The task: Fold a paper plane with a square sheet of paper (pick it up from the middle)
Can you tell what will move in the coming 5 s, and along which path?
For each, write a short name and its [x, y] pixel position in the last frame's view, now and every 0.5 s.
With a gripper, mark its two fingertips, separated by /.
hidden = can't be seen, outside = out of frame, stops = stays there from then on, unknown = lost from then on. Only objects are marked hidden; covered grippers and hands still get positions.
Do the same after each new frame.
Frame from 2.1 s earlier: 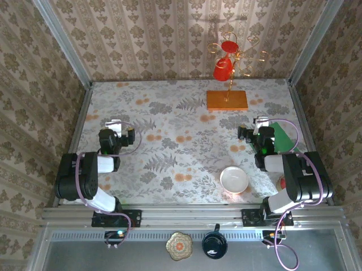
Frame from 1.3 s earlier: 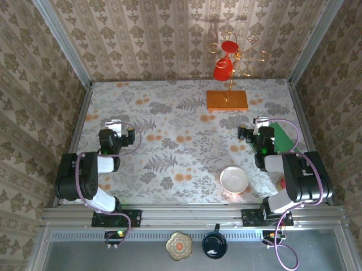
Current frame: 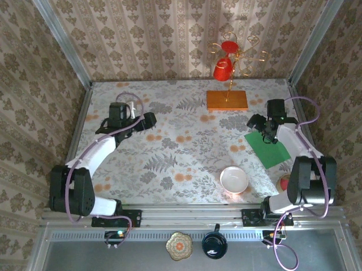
green square paper sheet: [268, 146] [257, 145] [246, 143] [236, 142] [230, 142] [224, 141] [204, 145] [187, 152] [187, 152] [185, 151] [182, 147]
robot's left gripper: [137, 123]/[153, 118] [151, 127]/[167, 123] [151, 127]/[167, 122] [147, 128]/[162, 122] [146, 130]/[160, 123] [150, 132]/[165, 126] [151, 132]/[166, 125] [165, 141]/[178, 137] [177, 147]/[192, 144] [174, 148]/[189, 145] [173, 148]/[187, 143]
robot's right gripper: [253, 124]/[270, 135] [256, 130]/[269, 140] [245, 132]/[257, 141] [199, 136]/[213, 140] [200, 132]/[213, 136] [218, 129]/[231, 135] [186, 138]/[198, 140] [195, 141]/[205, 143] [200, 149]/[207, 151] [200, 148]/[206, 151] [193, 144]/[198, 146]

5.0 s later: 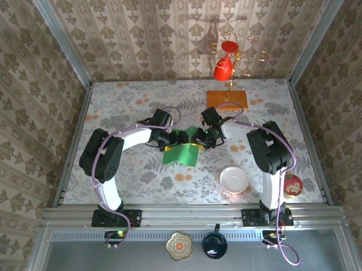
green square paper sheet: [182, 147] [178, 146] [179, 140] [178, 119] [183, 117] [182, 118] [186, 129] [189, 139] [188, 145] stops
robot's left gripper: [173, 148]/[187, 143] [172, 147]/[185, 143] [172, 142]/[178, 140] [175, 119]/[178, 116] [176, 118]/[178, 115] [174, 119]/[176, 116] [176, 135]/[183, 128] [161, 138]/[171, 127] [160, 143]/[171, 133] [170, 149]/[182, 144] [177, 149]/[186, 146]
robot's right gripper: [193, 144]/[198, 146] [189, 144]/[193, 146] [197, 139]/[203, 143] [190, 120]/[198, 127] [185, 114]/[190, 119] [189, 118]/[191, 119] [196, 129]/[197, 129] [194, 123]/[194, 123] [184, 136]/[184, 137] [189, 144]/[190, 144] [194, 144]/[194, 144]

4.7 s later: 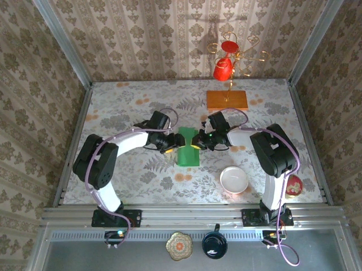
robot's right gripper: [192, 144]/[192, 144] [194, 144]/[195, 145] [201, 135]/[205, 138] [206, 135]/[210, 137] [206, 137]/[211, 139] [205, 137]/[209, 140] [200, 143]/[204, 145] [195, 148]/[197, 148] [200, 141]/[201, 142] [197, 143]/[199, 144] [194, 147]/[195, 147]

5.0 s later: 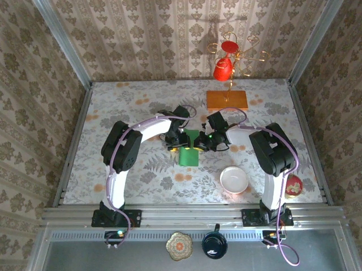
robot's left gripper: [176, 152]/[187, 151] [177, 150]/[187, 148] [185, 136]/[190, 135] [192, 147]/[192, 147] [188, 151]/[188, 151] [170, 150]/[170, 150] [192, 143]/[193, 142] [170, 141]/[171, 140] [193, 138]/[193, 138] [173, 133]/[173, 133] [190, 136]/[191, 136]

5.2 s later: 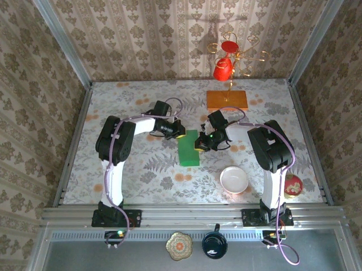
robot's left gripper: [185, 134]/[185, 134] [171, 126]/[171, 126] [190, 152]/[190, 152] [185, 159]/[185, 159] [180, 153]/[180, 152] [181, 155]/[182, 155] [183, 155]/[183, 154] [183, 164]/[184, 164] [167, 167]/[168, 167] [170, 149]/[175, 146] [181, 144]/[186, 142]
robot's right gripper: [197, 150]/[197, 150] [197, 150]/[197, 150] [197, 150]/[197, 150] [197, 150]/[198, 150] [197, 150]/[198, 150] [197, 150]/[198, 150] [197, 150]/[198, 150] [197, 150]/[198, 150] [196, 149]/[197, 149] [193, 144]/[198, 146] [204, 153]/[211, 156]

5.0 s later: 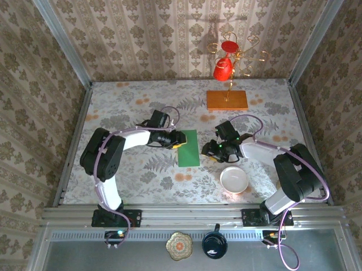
robot's right gripper: [204, 153]/[211, 156] [200, 154]/[207, 158] [196, 159]/[201, 162] [195, 159]/[199, 161] [195, 157]/[197, 159] [198, 159]/[198, 159] [189, 152]/[190, 152] [185, 150]/[185, 150] stops

